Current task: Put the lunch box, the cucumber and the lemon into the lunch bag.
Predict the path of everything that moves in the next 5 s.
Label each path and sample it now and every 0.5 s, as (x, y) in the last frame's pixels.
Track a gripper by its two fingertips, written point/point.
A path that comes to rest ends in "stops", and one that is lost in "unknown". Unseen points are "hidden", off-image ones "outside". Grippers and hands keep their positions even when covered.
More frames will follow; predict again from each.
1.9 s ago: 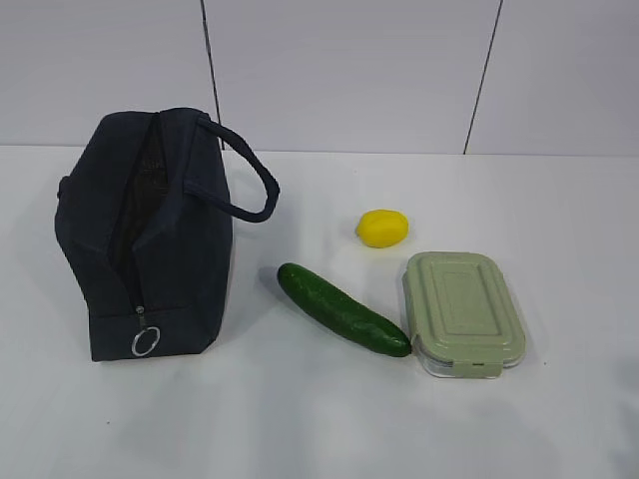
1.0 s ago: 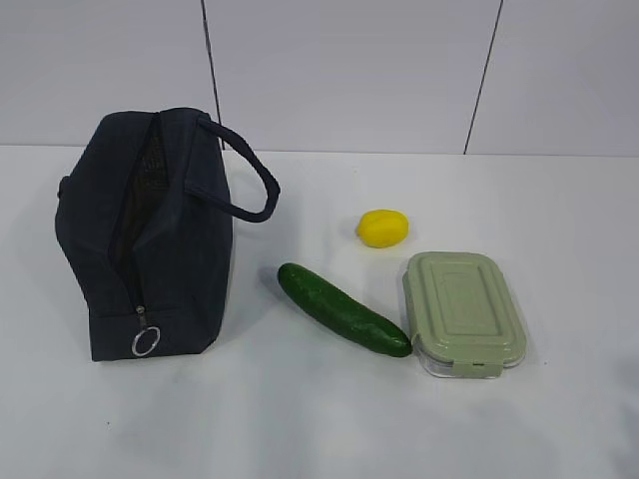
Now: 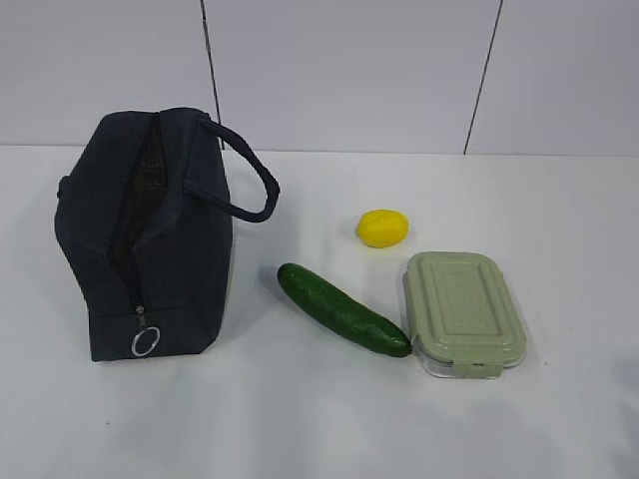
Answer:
robot's right gripper: outside outside outside outside (594, 163)/outside (560, 187)/(594, 208) (527, 248)/(551, 274) (506, 273)/(528, 300) (491, 280)/(509, 309) (485, 283)/(502, 314) (484, 282)/(501, 313)

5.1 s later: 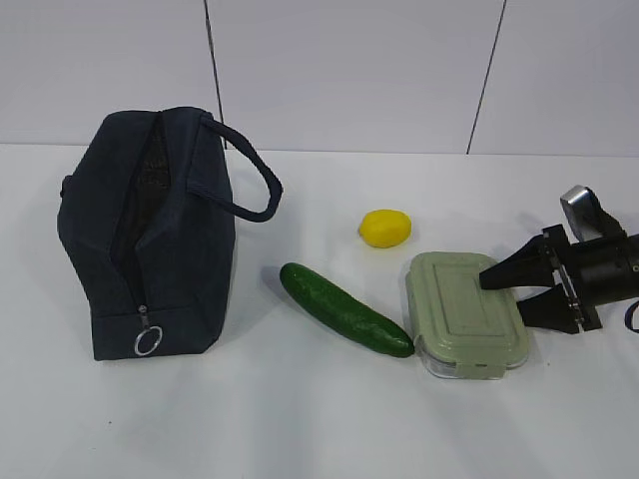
green-lidded lunch box: (466, 314) (466, 315) (464, 316) (459, 317) (448, 318) stops
robot's right gripper: (484, 282)/(501, 313) (484, 282)/(502, 314) (486, 289)/(504, 319) (473, 295)/(492, 322) (458, 295)/(476, 320) (459, 296)/(475, 317) stops

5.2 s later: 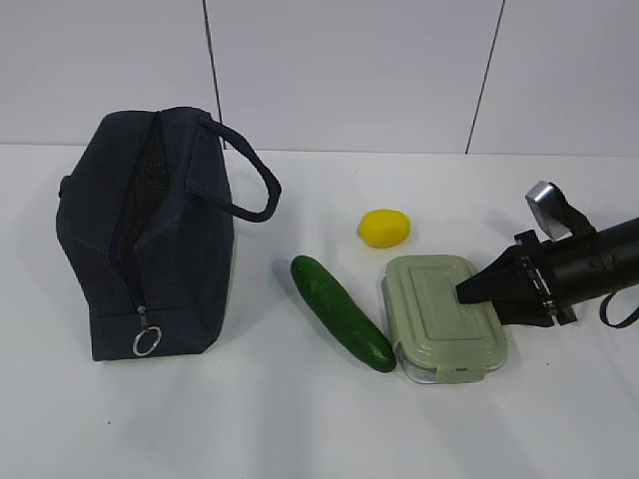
green-lidded lunch box: (445, 318) (444, 316) (447, 312) (449, 309) stops
robot's left gripper: outside outside outside outside outside (29, 165)/(63, 147) (27, 165)/(56, 143) (76, 151)/(99, 130) (120, 166)/(141, 147) (130, 171)/(143, 159) (139, 171)/(140, 171)

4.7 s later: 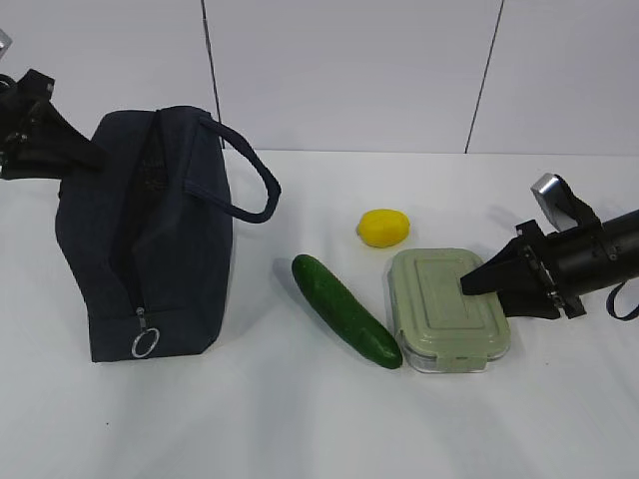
navy lunch bag: (148, 236) (151, 238) (151, 238) (133, 222) (162, 232) (205, 238) (227, 240) (237, 255) (242, 266) (211, 269) (195, 269)
green-lidded lunch box: (449, 309) (450, 305) (460, 241) (437, 204) (433, 163) (408, 155) (389, 142) (367, 133) (322, 170) (309, 210) (309, 232)
green cucumber: (345, 312) (345, 312) (347, 310) (351, 309) (351, 309) (351, 309) (351, 309) (352, 310) (355, 312) (359, 311) (374, 308)
robot's left gripper: (133, 171)/(142, 163) (140, 171)/(140, 171) (142, 168)/(142, 168) (139, 140)/(140, 139) (165, 150)/(166, 149) (226, 164)/(226, 163) (234, 164)/(235, 163) (260, 180)/(261, 180) (262, 186)/(263, 185) (263, 186)/(264, 186) (273, 187)/(274, 186)
robot's right gripper: (465, 288)/(478, 306) (466, 284)/(479, 302) (478, 221)/(491, 239) (458, 180)/(472, 200) (457, 140)/(470, 164) (430, 124)/(442, 150) (421, 111)/(433, 139) (395, 108)/(406, 136) (345, 138)/(357, 164) (335, 187)/(347, 210) (334, 210)/(347, 230)

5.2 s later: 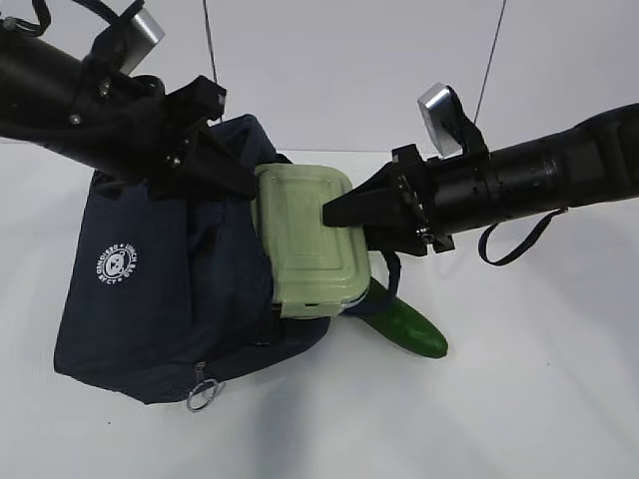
navy lunch bag: (190, 269) (219, 273) (187, 256) (196, 271) (211, 277) (220, 290) (217, 297) (252, 322) (283, 313) (275, 303) (277, 293)
green-lidded lunch box: (310, 241) (279, 250) (256, 235) (260, 248) (264, 254) (271, 263) (270, 267) (294, 284) (317, 284) (322, 284) (302, 302)
green cucumber: (383, 307) (391, 303) stops
robot's left gripper: (290, 194)/(291, 193) (297, 188)/(298, 187) (300, 194)/(301, 193) (309, 206)/(310, 205) (324, 189)/(324, 188) (330, 192)/(331, 191) (326, 198)/(327, 198) (321, 206)/(321, 205) (307, 214)/(308, 214) (304, 206)/(305, 206) (312, 198)/(313, 198)
robot's right gripper: (324, 217)/(338, 235) (283, 227)/(300, 243) (260, 199)/(277, 215) (262, 219)/(280, 228) (261, 223)/(278, 227) (261, 234)/(274, 223) (259, 233)/(273, 223) (263, 258)/(274, 244) (290, 256)/(292, 231) (287, 234)/(304, 229) (292, 214)/(316, 214)

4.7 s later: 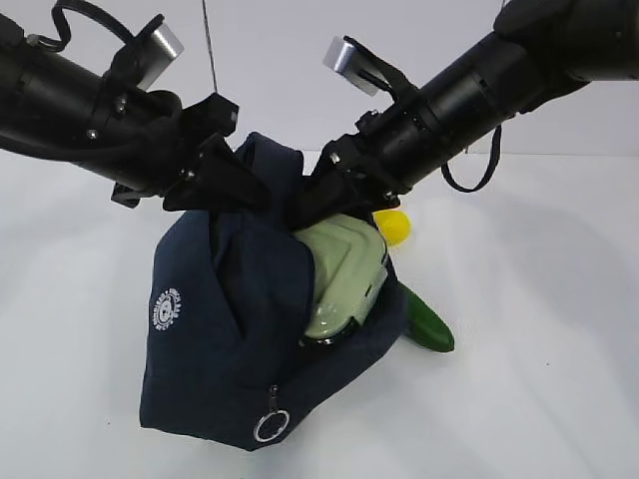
navy lunch bag: (266, 299) (287, 288) (260, 281) (231, 282) (203, 283) (186, 285) (180, 287) (180, 287) (180, 287) (181, 286) (184, 281)
green-lidded lunch box: (321, 284) (286, 316) (268, 304) (239, 304) (211, 303) (194, 306) (187, 309) (187, 309) (187, 309) (187, 309) (189, 303)
green cucumber: (393, 301) (395, 299) (399, 297) (397, 299) (395, 301) (394, 301) (395, 300) (397, 299) (396, 299) (391, 293) (360, 225)
robot's left gripper: (302, 208)/(303, 207) (320, 197)/(321, 196) (264, 179)/(264, 178) (227, 203)/(228, 202) (174, 199)/(174, 199) (163, 211)/(164, 211) (154, 211)/(155, 210) (155, 210)/(156, 210) (155, 209)/(156, 209) (158, 207)/(158, 206) (164, 198)/(164, 198)
robot's right gripper: (289, 221)/(311, 221) (283, 204)/(309, 199) (302, 203)/(327, 193) (354, 213)/(379, 194) (394, 224)/(416, 197) (391, 268)/(413, 243) (388, 297)/(410, 273) (381, 296)/(404, 273) (375, 314)/(398, 291) (377, 308)/(391, 295) (359, 245)/(379, 238)

